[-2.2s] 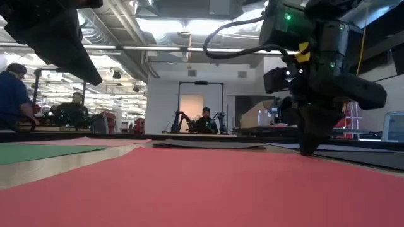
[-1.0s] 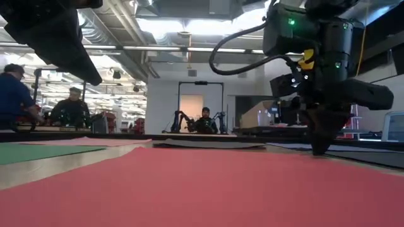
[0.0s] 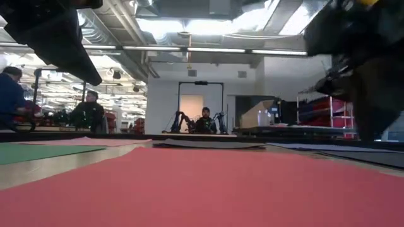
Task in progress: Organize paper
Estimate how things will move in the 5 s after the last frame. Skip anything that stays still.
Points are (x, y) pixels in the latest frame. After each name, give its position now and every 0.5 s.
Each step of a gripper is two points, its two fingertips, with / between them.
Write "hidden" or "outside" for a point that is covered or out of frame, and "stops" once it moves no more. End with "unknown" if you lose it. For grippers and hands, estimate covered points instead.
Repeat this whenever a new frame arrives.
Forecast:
right gripper: (370, 143)/(364, 140) (403, 175)/(402, 169) outside outside outside outside outside (306, 121)/(301, 116) (281, 129)/(275, 125) (262, 137)/(257, 133) (259, 142)/(255, 136)

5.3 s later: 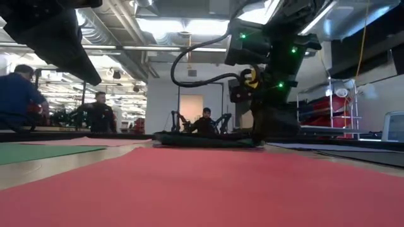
black paper sheet: (206, 136) (200, 136) (197, 137) (197, 140) (212, 139) (258, 140) (320, 149) (371, 156) (379, 156) stops
right gripper: (257, 144)/(254, 137) (252, 139)/(249, 135) (248, 137)/(245, 134) (248, 138)/(245, 135) (262, 132)/(258, 128) (283, 124)/(278, 119) outside outside outside outside outside

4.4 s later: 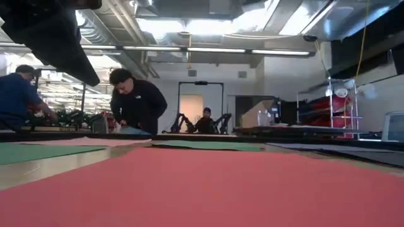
green paper sheet: (207, 145) (207, 145) (207, 145) (207, 145) (207, 145) (207, 145) (207, 145) (207, 145) (207, 145) (207, 145) (197, 139)
left gripper: (93, 86)/(99, 82) (93, 86)/(99, 82) (93, 86)/(99, 82) (93, 86)/(99, 82) (93, 86)/(99, 82) (100, 97)/(106, 91) (111, 116)/(120, 108) (122, 136)/(133, 124) (136, 144)/(141, 133) (146, 147)/(150, 142) (137, 136)/(140, 133)

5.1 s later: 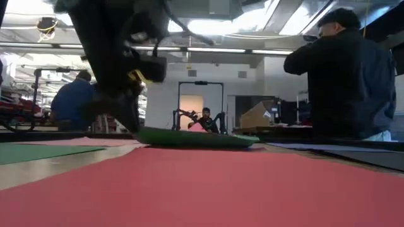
green paper sheet: (194, 138) (153, 108) (47, 108) (39, 152) (39, 152) (38, 152) (36, 153) (32, 153) (27, 152) (28, 155) (29, 158)
red paper sheet: (208, 188) (208, 188) (208, 188) (208, 188) (208, 188) (208, 188) (208, 188) (208, 188) (211, 188) (223, 189) (236, 190)
left gripper: (134, 133)/(138, 131) (62, 79)/(66, 76) outside outside outside outside outside outside outside outside outside

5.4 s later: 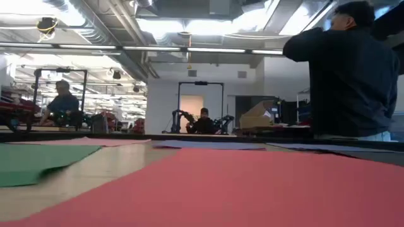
green paper sheet: (30, 160) (30, 159) (30, 158) (30, 157) (30, 157) (30, 154) (28, 152) stops
left gripper: outside outside outside outside (90, 136)/(98, 133) outside outside (52, 125)/(58, 122) (95, 121)/(100, 119) (139, 122)/(144, 120) (144, 146)/(151, 138)

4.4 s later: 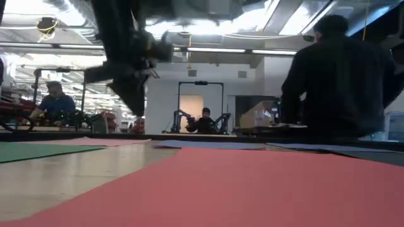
purple paper sheet: (208, 145) (208, 145) (214, 145) (215, 145) (215, 145) (215, 145) (216, 145) (216, 144) (216, 143) (217, 143) (240, 135)
left gripper: (139, 117)/(143, 115) (141, 146)/(148, 139) (157, 145)/(163, 137) (158, 143)/(162, 137) (162, 139)/(167, 137) (168, 142)/(171, 139) (167, 142)/(171, 139) (167, 143)/(170, 140) (167, 143)/(170, 141) (169, 134)/(172, 132) (161, 117)/(165, 114)
right gripper: outside (400, 137)/(391, 131) (380, 139)/(372, 134) (375, 140)/(366, 135) (297, 136)/(285, 126) (270, 138)/(265, 131) (270, 148)/(265, 141) (267, 150)/(263, 143) (266, 150)/(263, 144) (269, 140)/(265, 137) (290, 121)/(285, 118)

